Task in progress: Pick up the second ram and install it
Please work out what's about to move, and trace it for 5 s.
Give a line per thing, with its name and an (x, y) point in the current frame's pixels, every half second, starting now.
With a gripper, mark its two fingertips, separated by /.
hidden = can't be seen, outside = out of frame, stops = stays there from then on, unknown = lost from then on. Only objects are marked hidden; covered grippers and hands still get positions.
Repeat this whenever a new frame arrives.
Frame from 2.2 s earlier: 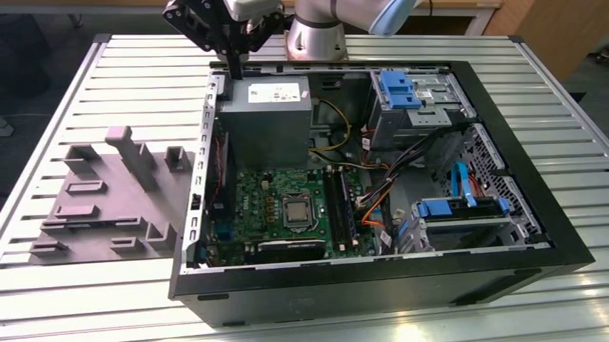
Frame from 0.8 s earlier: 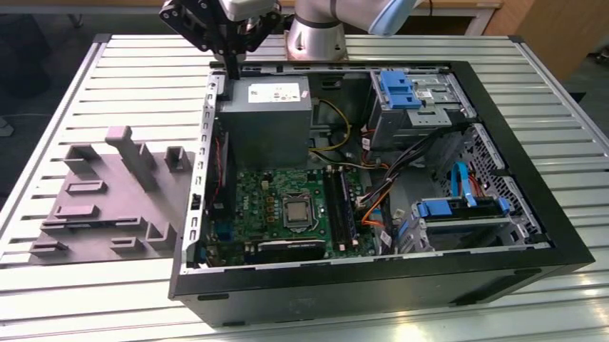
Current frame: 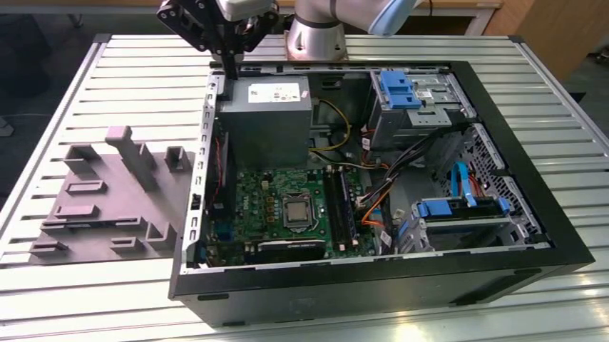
gripper: (234, 80)/(234, 80) (233, 80)/(233, 80) (232, 80)/(232, 80) (231, 80)/(231, 80) (230, 80)/(229, 80) (228, 80)/(227, 80) (227, 80)/(226, 80) (225, 80)/(225, 80) stops

